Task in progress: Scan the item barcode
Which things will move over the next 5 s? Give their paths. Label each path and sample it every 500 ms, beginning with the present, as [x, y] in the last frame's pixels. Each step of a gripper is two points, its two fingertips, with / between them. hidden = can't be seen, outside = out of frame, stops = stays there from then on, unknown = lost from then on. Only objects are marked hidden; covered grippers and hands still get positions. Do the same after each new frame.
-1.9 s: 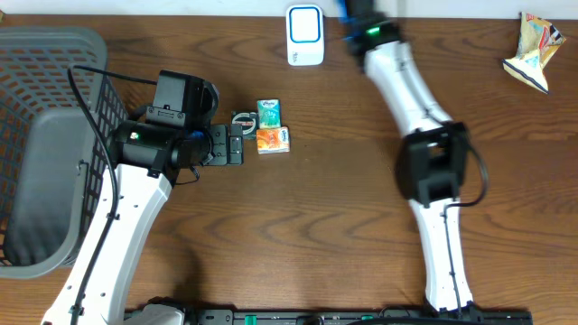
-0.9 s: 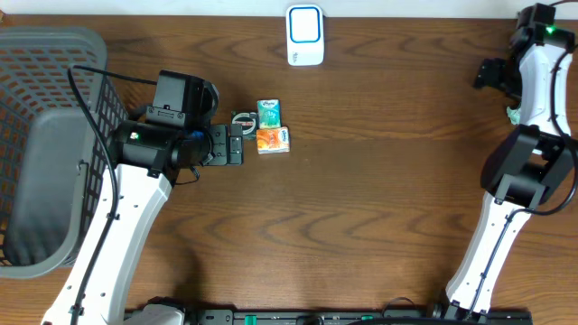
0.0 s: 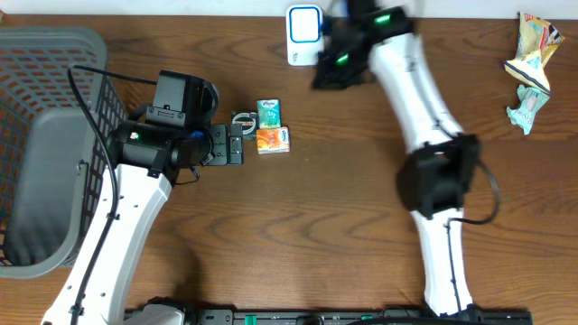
orange tissue pack: [273, 140] [273, 140] [294, 137] [316, 135] [329, 131] [336, 126] [338, 125] [338, 125] [329, 111] [318, 94] [324, 95]
robot's right gripper: [311, 89]/[311, 89] [272, 141]/[272, 141] [341, 118]/[341, 118] [307, 119]/[307, 119] [324, 141]/[324, 141] [361, 121]/[363, 121] [346, 115]/[369, 121] [338, 124]/[350, 130] [331, 121]/[331, 121] [325, 95]/[325, 95] [330, 95]/[330, 95]

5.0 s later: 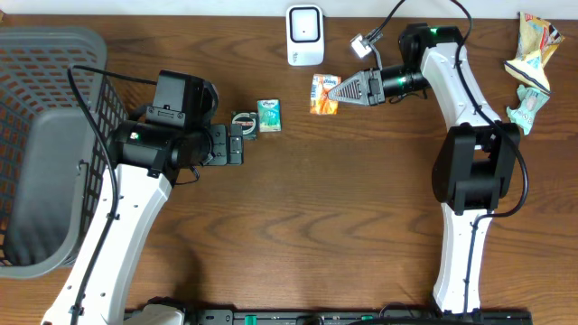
orange tissue pack: [324, 95] [325, 98] hidden hidden hidden hidden hidden [503, 89] hidden [503, 89] [503, 89]
robot's right gripper: [330, 95]/[330, 95] [331, 99]/[331, 99] [349, 105]/[349, 105] [322, 26]/[322, 26] [320, 7]/[320, 7] [322, 14]/[322, 14] [449, 27]/[449, 27] [499, 82]/[541, 77] [422, 62]/[448, 65] [302, 72]/[324, 64] [267, 103]/[287, 100]

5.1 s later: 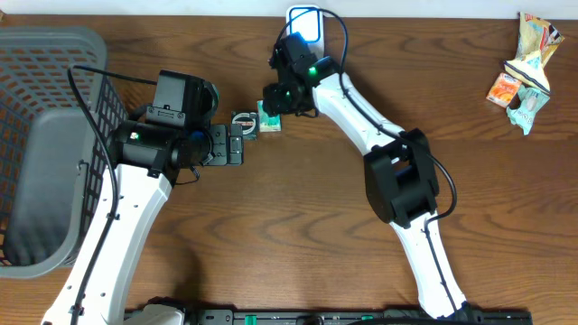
teal tissue pack: [269, 116] [270, 116] [275, 117] [307, 125] [349, 137] [350, 138] [358, 135] [387, 116] [387, 116] hidden [392, 118]
robot's right gripper: [264, 108]/[285, 105] [265, 117]/[278, 115] [279, 117]/[279, 117] [312, 127]/[318, 127] [350, 133]/[366, 130] [329, 130]/[336, 128] [345, 153]/[354, 150] [374, 100]/[391, 101] [362, 116]/[364, 116] [393, 136]/[406, 136] [403, 104]/[421, 115]

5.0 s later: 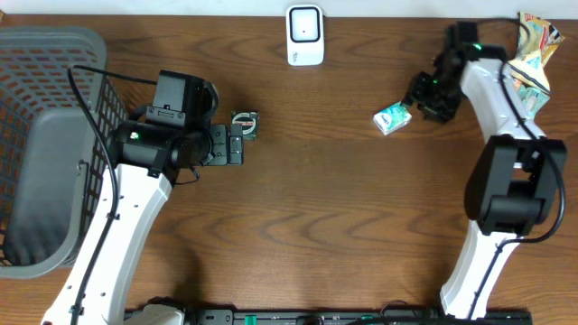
teal tissue pack: [392, 118] [387, 116] [376, 114] [364, 112] [344, 106] [322, 99] [300, 92] [314, 103] hidden hidden hidden
robot's right gripper: [403, 104]/[421, 115] [387, 114]/[396, 126] [391, 112]/[398, 120] [371, 117]/[371, 117] [347, 82]/[347, 82] [312, 95]/[312, 95] [300, 93]/[300, 93] [319, 97]/[319, 97] [325, 18]/[325, 18] [313, 18]/[313, 18] [310, 16]/[310, 16]

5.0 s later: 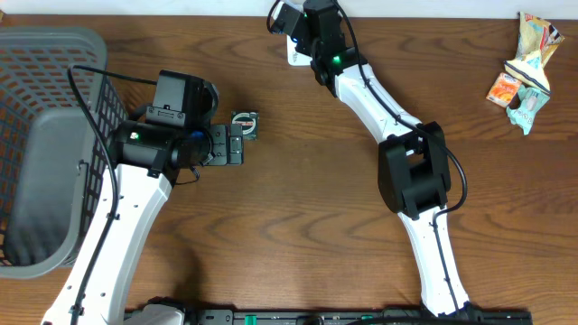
light teal wrapped packet: [527, 109] [527, 109] hidden hidden hidden hidden [536, 112] [542, 116] stops
orange tissue pack: [503, 89] [503, 89] [503, 89] [503, 89] hidden hidden hidden [527, 100] stops
teal tissue pack: hidden hidden hidden [455, 79] [464, 81] [479, 85] [492, 89] [501, 92] stops
robot's right gripper: [310, 16]/[310, 16] [377, 16]/[377, 16] [496, 59]/[506, 57] [450, 66]/[492, 64] [422, 54]/[436, 52] [442, 72]/[442, 73] [493, 89]/[493, 89] [381, 44]/[408, 50] [265, 92]/[298, 87] [223, 111]/[262, 107] [228, 124]/[261, 122]

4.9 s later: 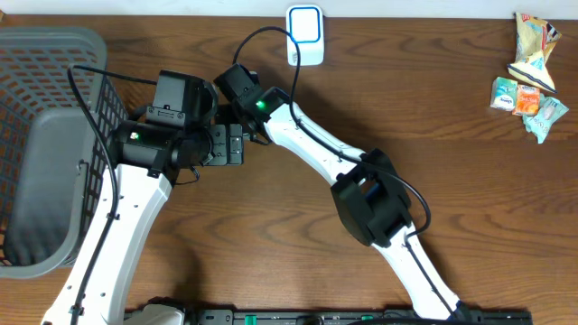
dark green box with white ring: [244, 125] hidden hidden [307, 121] [307, 121] [307, 121] [307, 121] [307, 121] [307, 121] [306, 122] [296, 127]
robot's right gripper: [224, 122]/[260, 119] [253, 126]/[284, 123] [295, 115]/[327, 113] [294, 116]/[331, 117] [293, 117]/[332, 117] [293, 117]/[332, 117] [293, 116]/[332, 117] [292, 116]/[321, 117] [293, 115]/[322, 116] [295, 120]/[317, 121] [286, 126]/[306, 125]

